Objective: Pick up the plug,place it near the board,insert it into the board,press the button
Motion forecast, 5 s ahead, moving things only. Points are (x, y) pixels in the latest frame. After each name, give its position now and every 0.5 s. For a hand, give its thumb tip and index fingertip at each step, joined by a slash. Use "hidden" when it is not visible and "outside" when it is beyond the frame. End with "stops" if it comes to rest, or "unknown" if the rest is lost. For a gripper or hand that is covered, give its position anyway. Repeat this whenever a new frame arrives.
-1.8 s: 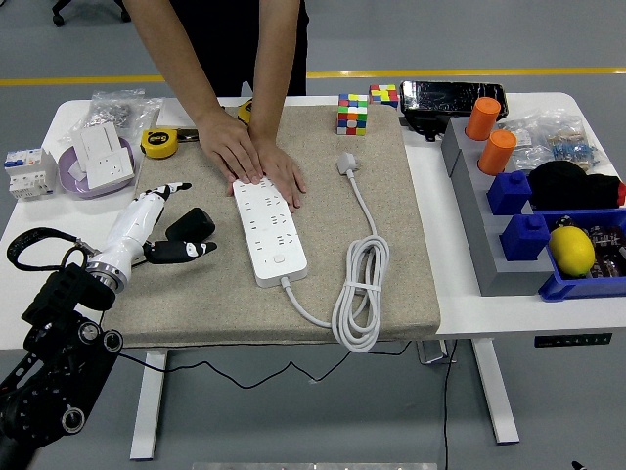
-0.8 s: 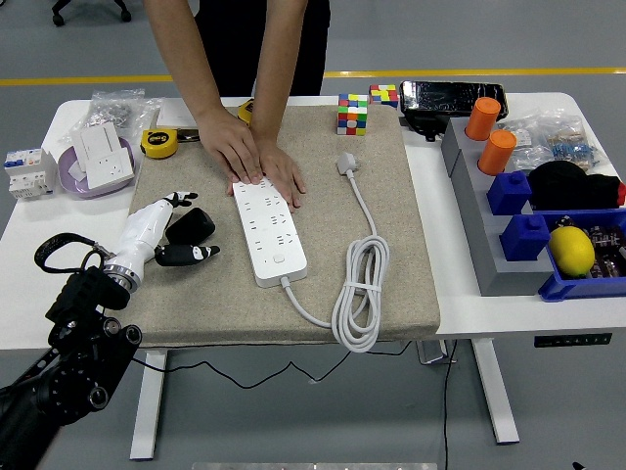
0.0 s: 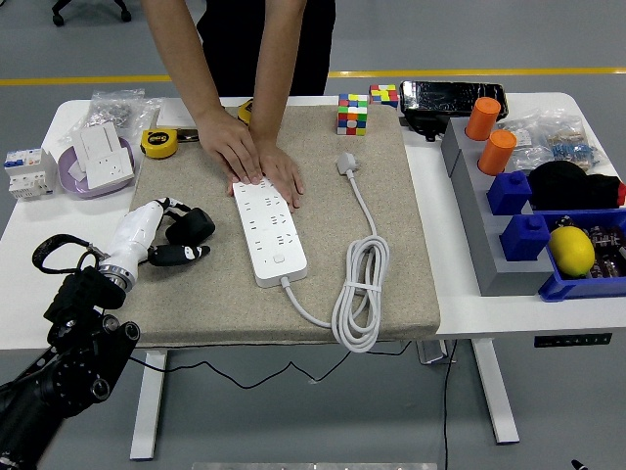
black power adapter plug: (191, 228) (191, 228) (191, 227) (206, 213) (225, 197) (257, 208) (244, 215) (241, 217) (242, 216) (238, 217) (236, 220)
white and black robot hand: (209, 249)/(191, 211) (210, 244)/(188, 216) (209, 238)/(184, 220) (223, 225)/(198, 206) (242, 210)/(216, 188) (271, 225)/(250, 192) (258, 232)/(239, 200) (255, 233)/(236, 201) (255, 231)/(237, 200) (252, 233)/(234, 201) (249, 237)/(232, 204)

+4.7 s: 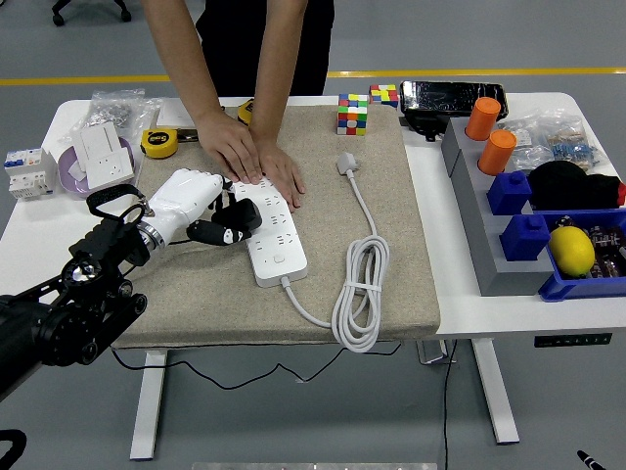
white and black robot hand: (250, 235)/(233, 203) (248, 238)/(232, 206) (248, 239)/(233, 207) (251, 239)/(236, 207) (250, 239)/(235, 207) (246, 244)/(239, 205) (240, 245)/(244, 194) (249, 224)/(243, 177) (237, 151)/(234, 134) (245, 213)/(236, 194) (259, 227)/(245, 203)

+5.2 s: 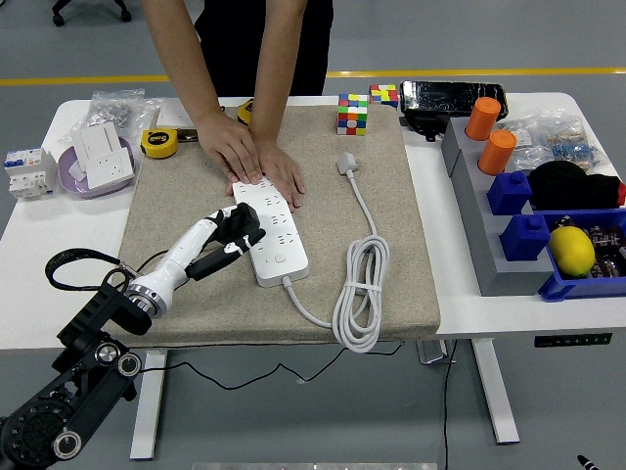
white and black robot hand: (264, 232)/(248, 207) (279, 233)/(260, 204) (293, 239)/(274, 207) (310, 240)/(291, 202) (327, 232)/(308, 187) (292, 256)/(287, 215) (276, 273)/(285, 243) (273, 283)/(286, 255) (270, 286)/(283, 258) (270, 265)/(278, 237) (273, 204)/(267, 180)

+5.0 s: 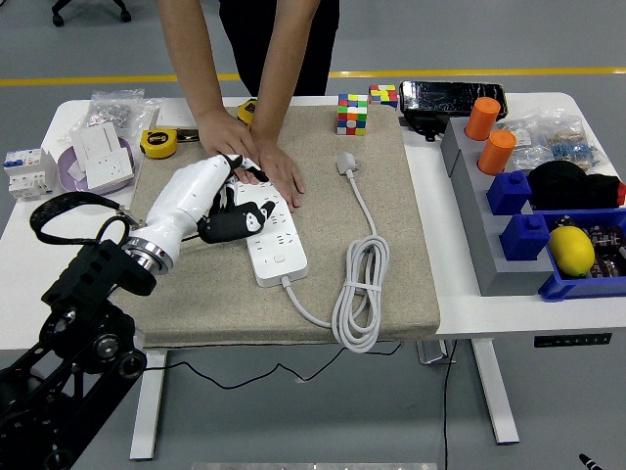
white and black robot hand: (273, 204)/(267, 180) (281, 197)/(269, 145) (230, 176)/(219, 123) (258, 230)/(250, 173) (269, 269)/(277, 225) (264, 282)/(282, 251) (266, 288)/(283, 258) (264, 288)/(281, 258) (263, 287)/(281, 259) (263, 281)/(280, 252) (255, 244)/(272, 205)

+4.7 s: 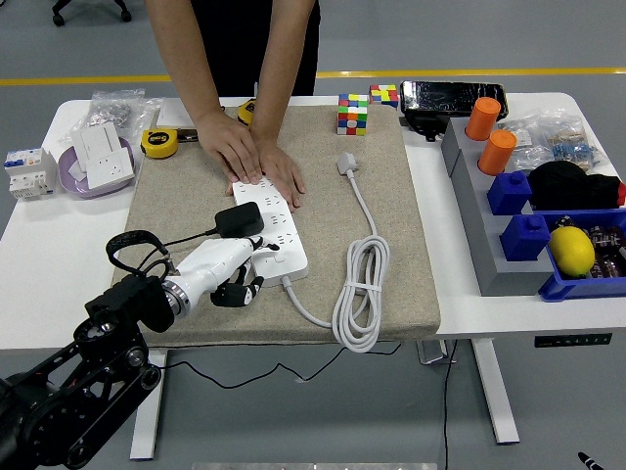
white and black robot hand: (262, 278)/(279, 248) (250, 221)/(268, 176) (235, 195)/(217, 159) (223, 198)/(193, 150) (224, 213)/(192, 164) (206, 208)/(170, 158) (178, 203)/(137, 158) (199, 219)/(161, 163) (234, 233)/(206, 173) (257, 241)/(236, 182) (262, 242)/(243, 193)
human hand on the left: (254, 157)/(260, 177) (254, 157)/(260, 177) (246, 202)/(258, 233) (248, 199)/(260, 230) (246, 200)/(257, 230) (246, 200)/(256, 230) (250, 199)/(261, 229) (256, 157)/(259, 182) (258, 149)/(259, 173) stops

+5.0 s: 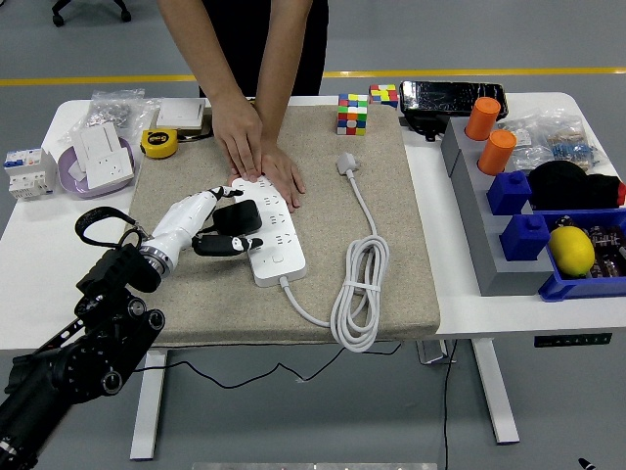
black power adapter plug: (238, 219) (238, 219) (237, 219) (236, 218) (236, 220) (237, 221) (237, 221) (237, 221) (229, 210) (203, 201) (187, 217)
white and black robot hand: (262, 242)/(243, 193) (261, 228)/(241, 201) (261, 221)/(240, 205) (260, 220)/(239, 204) (260, 223)/(239, 205) (264, 232)/(243, 204) (257, 240)/(243, 203) (255, 237)/(241, 203) (248, 223)/(231, 193) (222, 213)/(202, 185) (205, 229)/(186, 202)

